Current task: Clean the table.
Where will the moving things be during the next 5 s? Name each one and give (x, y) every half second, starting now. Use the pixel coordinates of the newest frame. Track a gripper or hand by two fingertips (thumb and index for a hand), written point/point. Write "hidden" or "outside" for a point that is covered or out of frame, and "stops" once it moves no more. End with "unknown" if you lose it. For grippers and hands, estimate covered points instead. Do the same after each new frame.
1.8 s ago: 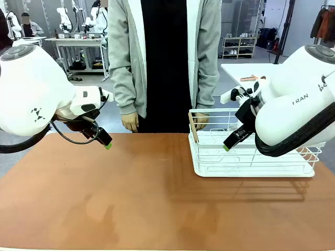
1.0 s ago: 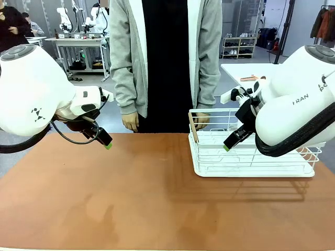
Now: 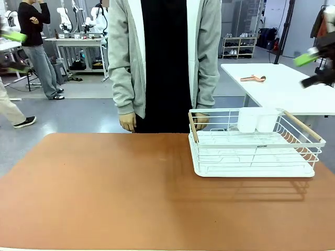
pink-handled lint roller: (254, 78) (254, 78) (254, 78) (254, 78) (254, 78) (254, 78) (254, 78) (246, 77) (225, 73) (204, 69) (186, 73)
hand on the left: (136, 127)/(133, 132) (135, 127)/(133, 132) (135, 129)/(133, 134) (135, 130)/(132, 135) (142, 131)/(139, 137) (159, 129)/(155, 134) (188, 118)/(184, 123) (208, 107)/(205, 112) (202, 102)/(201, 107) (195, 97)/(196, 102) (179, 90)/(179, 95)
hand on the right: (195, 123)/(197, 130) (195, 123)/(197, 130) (193, 119)/(195, 125) (191, 115)/(194, 121) (191, 110)/(194, 115) (214, 96)/(216, 100) (247, 80)/(249, 82) (241, 78)/(244, 78) (223, 75)/(224, 77) (206, 71)/(203, 76) (189, 73)/(188, 78)
robot's left gripper: (24, 42)/(28, 69) outside outside outside stops
robot's right gripper: (297, 87)/(292, 67) outside outside stops

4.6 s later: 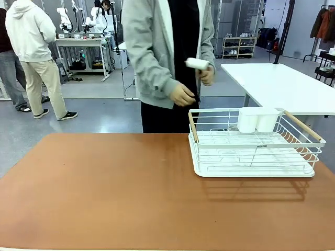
pink-handled lint roller: (199, 68) (183, 74) (166, 80) (168, 88) (204, 90) (246, 88) (250, 90) (245, 92) (243, 92) (245, 92) (247, 92)
hand on the left: (194, 96)/(195, 101) (175, 89)/(176, 94) (155, 82)/(156, 87) (157, 84)/(158, 88) (150, 101)/(150, 106) (133, 121)/(131, 127) (139, 125)/(137, 129) (138, 125)/(136, 130) (135, 126)/(133, 131) stops
hand on the right: (202, 71)/(199, 76) (186, 73)/(185, 79) (170, 75)/(170, 82) (172, 83)/(171, 89) (209, 84)/(205, 92) (251, 80)/(245, 91) (255, 83)/(247, 93) (251, 84)/(244, 95) (249, 83)/(242, 94) (251, 83)/(244, 95) (253, 84)/(245, 95)
robot's right gripper: outside outside outside outside outside outside outside (330, 89)/(323, 56) (301, 96)/(294, 65) (288, 99)/(282, 69) (279, 99)/(273, 69)

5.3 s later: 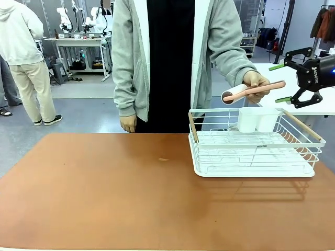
hand on the left: (136, 127)/(134, 133) (136, 127)/(134, 133) (136, 128)/(134, 133) (136, 128)/(134, 133) (135, 128)/(133, 133) (134, 128)/(132, 134) (135, 129)/(132, 135) (138, 130)/(136, 135) (148, 130)/(146, 134) (168, 129)/(167, 135) (187, 131)/(185, 143)
hand on the right: (254, 85)/(247, 95) (256, 85)/(249, 95) (259, 85)/(251, 96) (260, 85)/(251, 96) (260, 85)/(251, 97) (239, 89)/(235, 99) (207, 104)/(211, 110) (204, 121)/(205, 127) (212, 124)/(213, 130) (254, 121)/(258, 130) (290, 122)/(294, 136)
robot's right gripper: (276, 100)/(270, 71) (271, 100)/(267, 74) (267, 96)/(264, 82) (264, 91)/(264, 89) stops

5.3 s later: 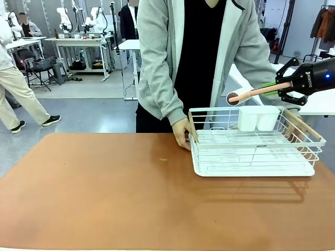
pink-handled lint roller: (253, 94) (253, 94) (253, 94) (255, 92) (269, 92) (278, 105) (280, 122) (281, 125) (280, 129) (278, 136) (273, 141)
white wire dish rack: (254, 142) (226, 129) (186, 115) (152, 105) (141, 99) (145, 97) (152, 98) stops
hand on the left: (193, 134)/(191, 150) (172, 121)/(167, 135) (140, 103)/(135, 119) (117, 94)/(109, 110) (109, 92)/(102, 106) (113, 91)/(106, 105) (119, 90)/(113, 106) (121, 89)/(114, 105) stops
hand on the right: (290, 128)/(294, 143) (261, 112)/(263, 129) (229, 104)/(232, 123) (197, 98)/(201, 116) (184, 93)/(187, 109) (186, 92)/(190, 107) (194, 93)/(197, 108) stops
robot's right gripper: (265, 93)/(264, 87) (265, 93)/(264, 87) (265, 93)/(264, 87) (265, 93)/(264, 86) (287, 83)/(284, 78) (290, 106)/(286, 103) (291, 113)/(286, 110) (291, 114)/(287, 111) (290, 122)/(286, 119) (288, 128)/(284, 126) (283, 134)/(279, 131)

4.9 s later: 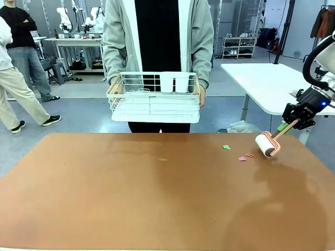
pink-handled lint roller: (274, 140) (269, 144) (262, 145) (232, 146) (218, 146) (215, 144) (211, 135) (222, 127) (252, 128) (288, 130) (305, 133)
green paper scrap: (226, 147) (226, 147) (226, 147) (213, 141) (205, 138) (200, 138) (196, 130) (205, 122) (235, 126) (267, 130) (282, 131)
robot's right gripper: (284, 133)/(280, 130) (279, 138)/(276, 135) (272, 138)/(269, 136) (235, 141)/(233, 138) (226, 141)/(223, 138) (223, 141)/(221, 137) (219, 130)/(216, 126) (228, 119)/(225, 115) (262, 119)/(257, 116) (303, 120)/(297, 117) (321, 123)/(314, 121)

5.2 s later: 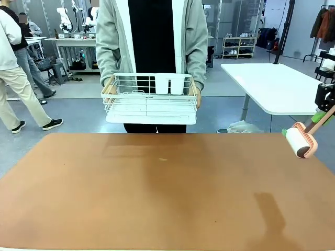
pink-handled lint roller: (307, 134) (307, 134) (307, 134) (307, 134) (307, 134) (307, 134) (307, 134) (307, 132) (307, 131) (299, 133) (285, 136)
white wire dish rack: (151, 98) (149, 99) (152, 107) (156, 114) (163, 128) (165, 140) (165, 143) stops
hand on the left: (117, 90)/(111, 105) (115, 91)/(109, 106) (115, 96)/(109, 112) (114, 101)/(109, 117) (116, 115)/(111, 131) (114, 120)/(109, 135) (118, 123)/(114, 136) (126, 123)/(122, 133) (134, 124)/(131, 131) (134, 122)/(131, 128) (129, 117)/(126, 124)
hand on the right: (192, 94)/(196, 109) (191, 94)/(195, 109) (195, 99)/(199, 114) (200, 103)/(204, 119) (213, 116)/(217, 131) (222, 129)/(224, 144) (220, 132)/(222, 145) (213, 129)/(215, 139) (205, 126)/(207, 133) (197, 121)/(199, 128) (188, 116)/(190, 122)
robot's right gripper: (321, 124)/(315, 122) (321, 124)/(315, 122) (321, 124)/(315, 122) (321, 124)/(315, 122) (321, 124)/(315, 122) (321, 124)/(315, 122) (321, 124)/(315, 122) (321, 124)/(315, 122) (321, 124)/(315, 122) (318, 119)/(312, 116) (299, 123)/(297, 119)

